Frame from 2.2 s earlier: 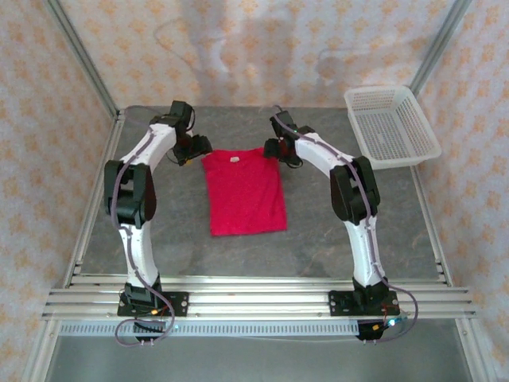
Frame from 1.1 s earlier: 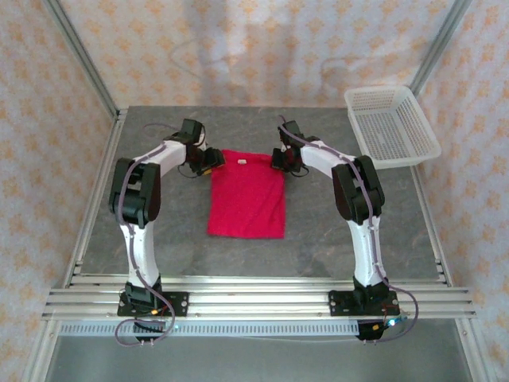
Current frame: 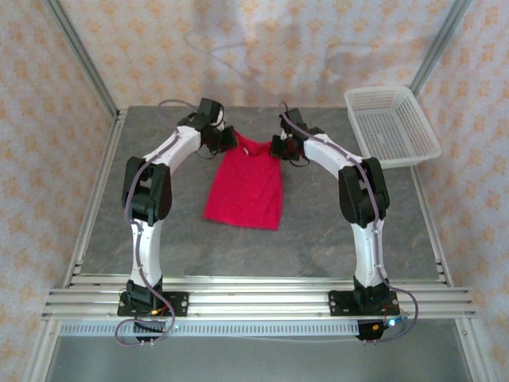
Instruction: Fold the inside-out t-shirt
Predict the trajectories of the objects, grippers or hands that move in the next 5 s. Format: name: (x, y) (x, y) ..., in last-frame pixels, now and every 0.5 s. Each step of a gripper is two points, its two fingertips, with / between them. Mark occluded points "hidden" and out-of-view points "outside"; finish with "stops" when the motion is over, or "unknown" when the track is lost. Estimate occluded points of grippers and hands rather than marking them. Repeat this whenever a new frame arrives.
red t-shirt: (247, 185) (243, 138) (238, 172) (238, 157) (246, 133) (255, 158) (258, 181) (254, 172) (254, 171) stops
robot's left gripper: (234, 145)/(235, 145) (218, 98)/(219, 98) (217, 198)/(218, 197) (215, 141)/(216, 141) (227, 85)/(228, 85) (240, 171)/(240, 171) (233, 185)/(234, 186) (224, 160)/(224, 160) (210, 161)/(228, 160) (223, 154)/(238, 152) (236, 171)/(249, 167)
robot's right gripper: (274, 153)/(274, 153) (270, 90)/(270, 90) (269, 199)/(269, 199) (266, 133)/(266, 133) (271, 86)/(271, 86) (273, 176)/(273, 176) (283, 175)/(283, 175) (275, 151)/(275, 151) (271, 155)/(283, 158) (270, 144)/(275, 147) (279, 155)/(281, 156)

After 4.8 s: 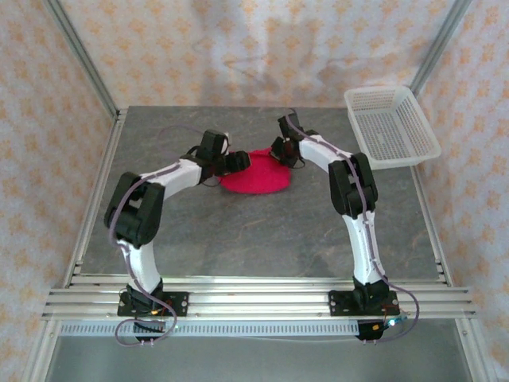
red t-shirt: (256, 171) (256, 181) (253, 201) (253, 201) (256, 197) (260, 191) (264, 187) stops
robot's left gripper: (234, 165)/(247, 161) (234, 189)/(248, 188) (220, 180)/(234, 179) (213, 186)/(226, 184) (216, 179)/(221, 179) (220, 171)/(220, 171) (244, 154)/(245, 154) (223, 149)/(241, 148) (240, 182)/(255, 177) (225, 173)/(244, 166) (215, 182)/(222, 180)
robot's right gripper: (274, 157)/(277, 159) (279, 179)/(282, 181) (275, 184)/(283, 185) (266, 181)/(278, 180) (274, 177)/(274, 177) (285, 162)/(285, 162) (296, 169)/(296, 169) (295, 167)/(308, 169) (285, 192)/(290, 195) (283, 185)/(294, 189) (285, 182)/(298, 185)

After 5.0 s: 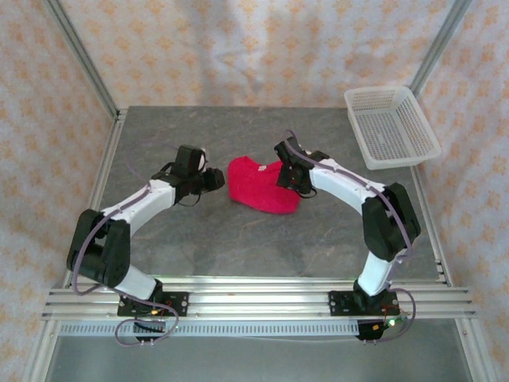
red t-shirt: (263, 186) (268, 185) (274, 183) (276, 182) (274, 183) (270, 188) (267, 190) (267, 189) (265, 185) stops
robot's left gripper: (214, 181)/(222, 179) (228, 196)/(230, 196) (235, 192)/(242, 189) (249, 186)/(249, 186) (236, 189)/(236, 189) (228, 211)/(233, 210) (225, 171)/(233, 169) (239, 174)/(239, 174) (228, 159)/(228, 159) (226, 167)/(229, 166) (237, 153)/(245, 150)
robot's right gripper: (285, 182)/(298, 185) (289, 166)/(300, 171) (289, 169)/(299, 172) (290, 173)/(295, 175) (298, 172)/(298, 172) (289, 176)/(292, 176) (290, 160)/(300, 163) (291, 172)/(292, 172) (294, 155)/(294, 155) (292, 167)/(295, 168) (288, 165)/(293, 169)

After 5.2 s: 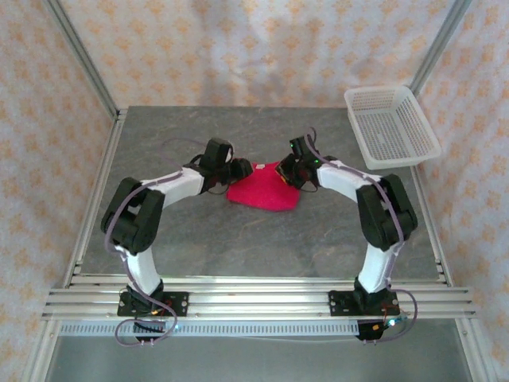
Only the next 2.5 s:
red t-shirt: (263, 185) (242, 175) (211, 155) (220, 157) stops
robot's left gripper: (244, 172)/(251, 169) (209, 176)/(217, 170) (167, 163)/(181, 150) (146, 150)/(174, 142) (148, 183)/(176, 180) (150, 181)/(178, 177)
robot's right gripper: (279, 171)/(283, 176) (260, 169)/(263, 174) (225, 143)/(231, 152) (277, 129)/(305, 136) (344, 179)/(372, 185) (352, 177)/(379, 185)

